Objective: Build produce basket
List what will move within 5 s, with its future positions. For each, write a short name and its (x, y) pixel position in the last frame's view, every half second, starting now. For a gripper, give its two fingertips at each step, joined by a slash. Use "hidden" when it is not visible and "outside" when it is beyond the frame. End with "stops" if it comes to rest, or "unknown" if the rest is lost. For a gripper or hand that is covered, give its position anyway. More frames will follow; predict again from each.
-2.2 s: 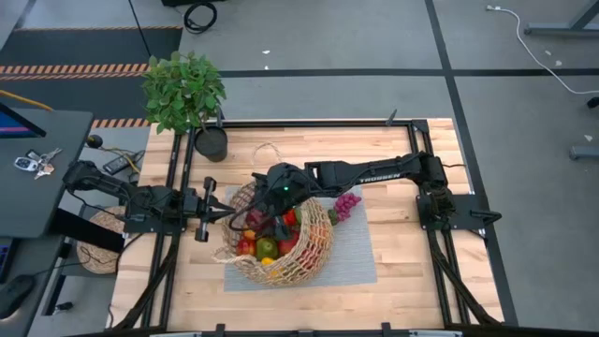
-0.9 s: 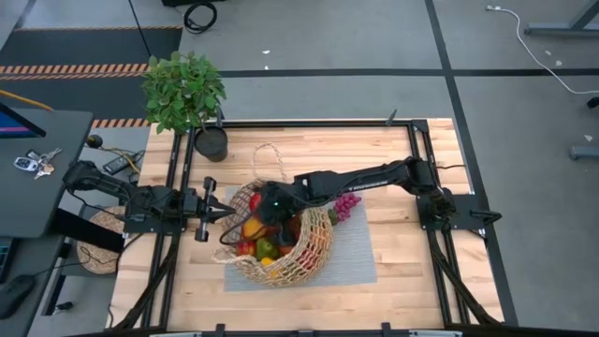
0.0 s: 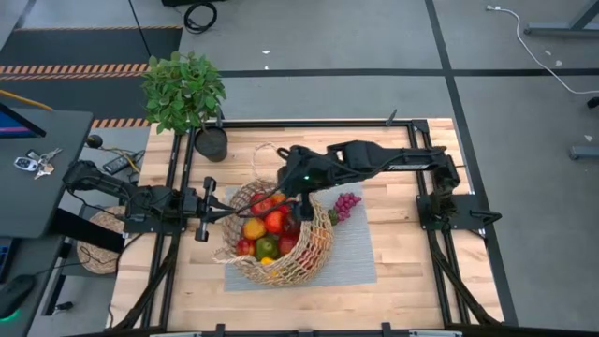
right gripper: (273, 191)/(282, 209) (327, 190)/(330, 207) (350, 187)/(351, 211) (344, 191)/(346, 215) (337, 194)/(341, 217) (336, 194)/(341, 216) (336, 194)/(342, 215) (335, 197)/(339, 217) (334, 197)/(336, 214) stops

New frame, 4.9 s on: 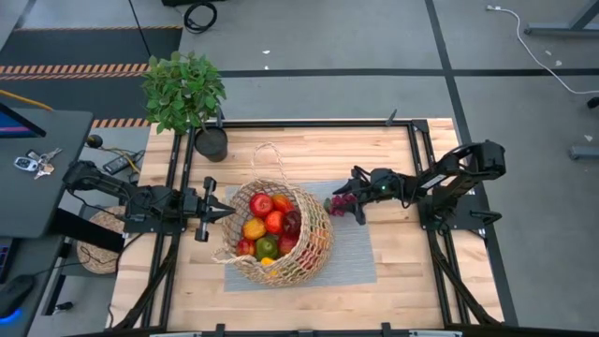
purple grape bunch: (342, 204) (342, 203) (342, 202) (341, 200) (341, 196) (347, 193) (358, 191) (360, 195) (362, 198) (343, 196) (319, 198)
right gripper: (332, 194)/(334, 208) (333, 195)/(337, 215) (337, 196)/(338, 214) (339, 195)/(339, 210) (340, 191)/(340, 206) (345, 189)/(346, 205) (352, 190)/(355, 204) (354, 194)/(358, 208) (356, 198)/(360, 213) (338, 194)/(339, 209) (315, 193)/(319, 210)

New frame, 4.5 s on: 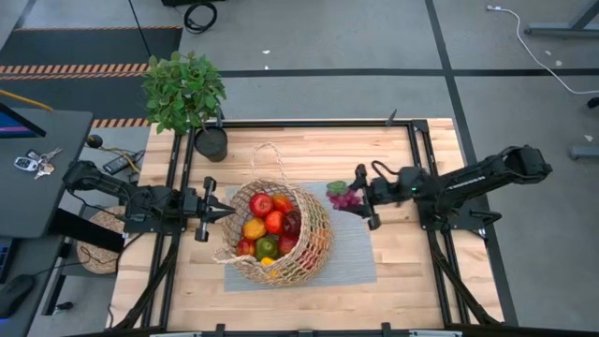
purple grape bunch: (343, 196) (319, 198) (295, 200) (277, 206) (279, 222) (275, 216) (260, 218) (249, 207) (254, 204) (256, 217) (253, 230)
right gripper: (338, 194)/(339, 209) (315, 193)/(319, 210) (293, 192)/(299, 211) (276, 195)/(285, 216) (280, 211)/(291, 231) (275, 203)/(285, 227) (261, 206)/(270, 231) (252, 197)/(258, 219) (256, 195)/(261, 216) (258, 197)/(264, 220) (265, 191)/(271, 218)

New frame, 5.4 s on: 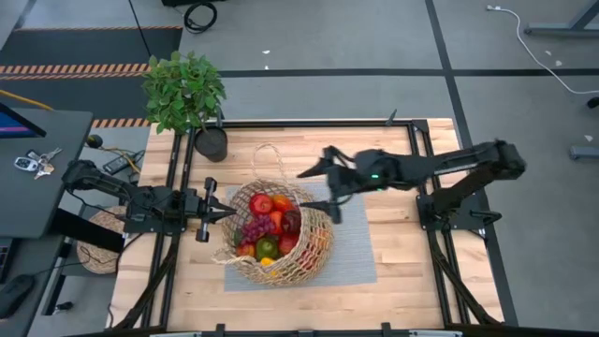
right gripper: (297, 177)/(299, 205) (343, 187)/(351, 213) (362, 181)/(369, 203) (365, 179)/(370, 202) (368, 177)/(371, 201) (368, 180)/(370, 204) stops

